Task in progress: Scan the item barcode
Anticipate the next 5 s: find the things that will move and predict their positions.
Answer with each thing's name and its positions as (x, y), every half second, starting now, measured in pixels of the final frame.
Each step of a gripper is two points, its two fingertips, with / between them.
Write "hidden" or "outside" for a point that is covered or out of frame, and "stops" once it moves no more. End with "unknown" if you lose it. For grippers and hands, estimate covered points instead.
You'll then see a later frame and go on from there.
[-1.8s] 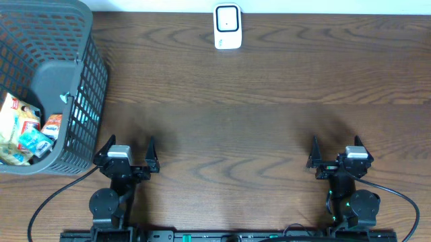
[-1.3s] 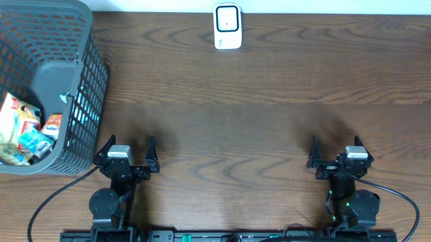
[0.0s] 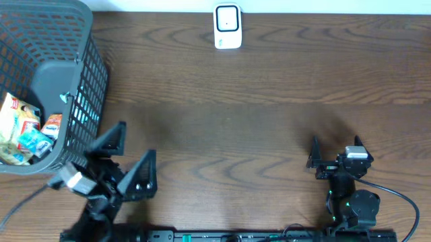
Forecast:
white printed snack bag: (17, 125) (17, 125) (17, 125) (17, 125) (17, 125) (18, 126) (25, 124) (28, 122) (28, 122) (24, 116) (7, 40)
small blue-green tissue pack: (36, 142) (36, 142) (36, 142) (36, 141) (37, 139) (42, 137) (47, 138) (49, 140) (50, 140) (55, 141) (57, 143)
robot's left gripper: (123, 121)/(149, 146) (80, 27)/(121, 37) outside outside/(34, 115) outside/(35, 125) (17, 119)/(26, 118) (36, 107)/(37, 107) (8, 117)/(45, 117) (8, 124)/(44, 123) (26, 117)/(28, 117) outside

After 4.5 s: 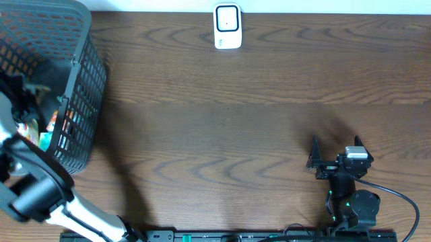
white printed snack bag: (24, 116) (7, 40) (85, 55) (163, 69) (240, 84) stops
light teal crimped packet: (75, 108) (75, 108) (75, 108) (75, 108) (75, 108) (75, 108) (75, 108) (75, 108) (75, 108) (75, 110) (88, 90)
robot's left gripper: (26, 117)/(28, 117) outside (163, 16)/(165, 15) (232, 73)/(234, 73) (223, 74)/(236, 69) (13, 43)/(39, 22) outside/(18, 96) (36, 104)/(54, 86) (71, 105)/(86, 93) (71, 111)/(81, 104) (65, 99)/(68, 97)

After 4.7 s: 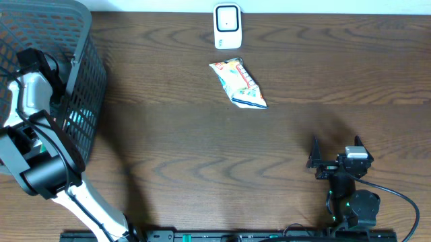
white printed snack bag: (240, 84) (240, 84) (240, 84) (240, 84) (240, 84) (251, 88) (267, 95) (272, 98) (274, 98) stops
light teal crimped packet: (75, 110) (99, 73) (123, 36) (167, 46) (199, 72) (217, 82) (228, 89) (225, 96) (236, 94) (239, 92) (234, 87)
robot's left gripper: (75, 109)/(77, 107) (21, 58)/(24, 55) (72, 18)/(75, 16) (179, 40)/(182, 39) (194, 75)/(197, 74) (211, 81)/(214, 80) (243, 83)/(246, 83) (231, 97)/(234, 97) (255, 94)/(258, 93) (235, 84)/(238, 83) (264, 82)/(267, 81)

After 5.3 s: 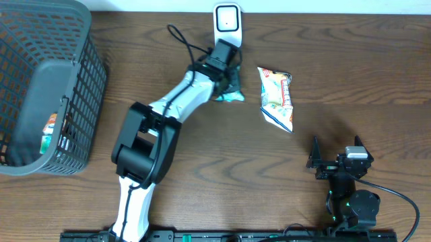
small orange tissue pack: (55, 124) (55, 124) (55, 124) hidden hidden hidden hidden hidden (41, 96) (53, 109) (59, 121)
robot's left gripper: (229, 83)/(232, 83) (219, 88)/(234, 87) (173, 31)/(202, 30) outside/(25, 41) (5, 130)/(33, 107) (26, 151)/(54, 131) (42, 130)/(67, 112) (59, 128)/(66, 123) (39, 111)/(46, 105) (51, 128)/(68, 113) (41, 128)/(63, 110)

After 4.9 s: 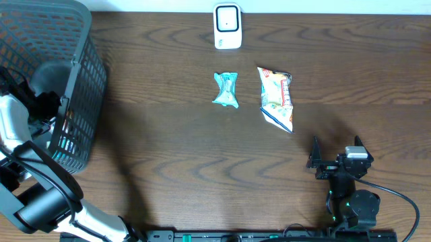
small orange tissue pack: (59, 121) (56, 119) (47, 101) (29, 55) (45, 8) (181, 26) hidden (201, 97) stops
robot's left gripper: (44, 127)/(66, 109) (45, 129)/(68, 113) (63, 126)/(71, 120) (13, 77)/(20, 70) (71, 12)/(76, 6) (191, 55)/(200, 52) (197, 88)/(209, 84) (178, 69)/(204, 62) (4, 51)/(35, 23) (8, 151)/(19, 115) (49, 157)/(57, 126)

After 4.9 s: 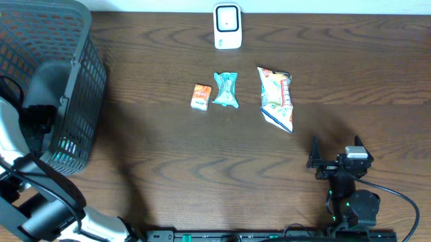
small blue-green tissue pack: (62, 148) (62, 148) (61, 146) (59, 142) (59, 142) hidden hidden (31, 108) (37, 62) (130, 37) hidden
robot's left gripper: (45, 157)/(54, 124) (61, 166)/(69, 136) (59, 154)/(65, 135) (31, 117)/(36, 100) (47, 150)/(59, 122) (57, 154)/(67, 132) (62, 155)/(71, 138) (47, 126)/(51, 115) (18, 63)/(20, 50) (147, 37)/(156, 30) (236, 66)/(246, 63)

